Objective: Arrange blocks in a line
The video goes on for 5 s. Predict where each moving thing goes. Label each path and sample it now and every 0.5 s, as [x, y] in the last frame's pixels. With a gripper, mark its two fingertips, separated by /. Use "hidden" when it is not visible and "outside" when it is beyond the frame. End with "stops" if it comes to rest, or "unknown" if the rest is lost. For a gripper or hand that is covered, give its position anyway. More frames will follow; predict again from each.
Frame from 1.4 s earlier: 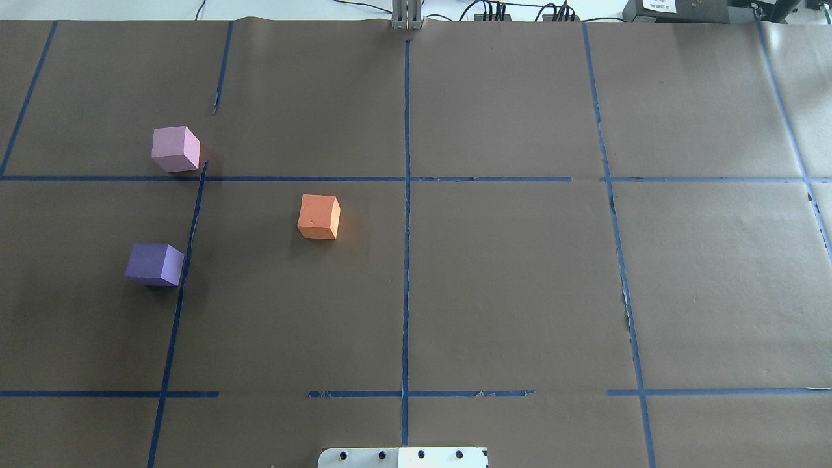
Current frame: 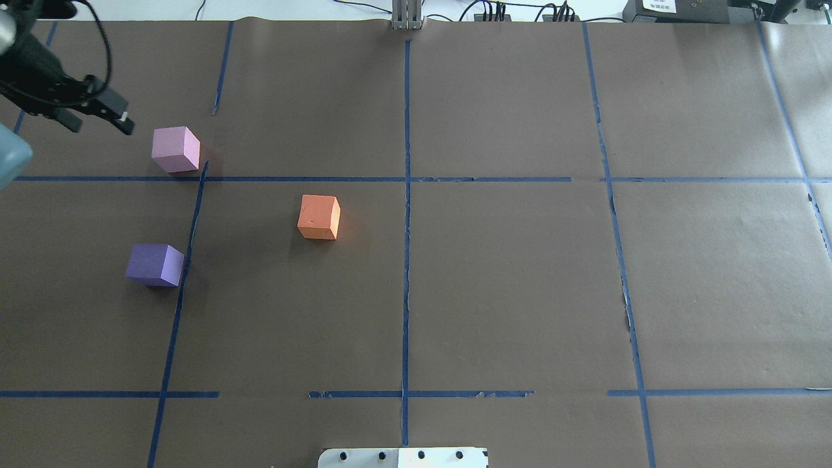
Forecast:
orange block: [318, 217] [318, 217] [318, 217] [318, 217] [318, 217] [289, 206] [192, 191] [169, 199] stops
robot's left gripper: [78, 128]/[126, 132] [254, 172]/[302, 166] [301, 198]/[347, 194] [297, 206]/[343, 203] [300, 223]/[344, 222] [278, 211]/[305, 211] [180, 197]/[207, 199] [156, 204]/[183, 206] [139, 193]/[183, 195] [19, 114]/[74, 123] outside

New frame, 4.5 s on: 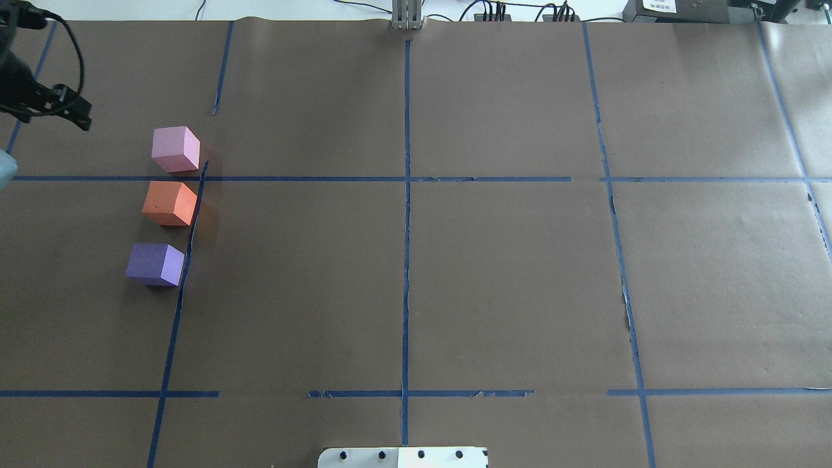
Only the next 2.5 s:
robot's left gripper: [30, 118]/[85, 127] outside outside outside stops

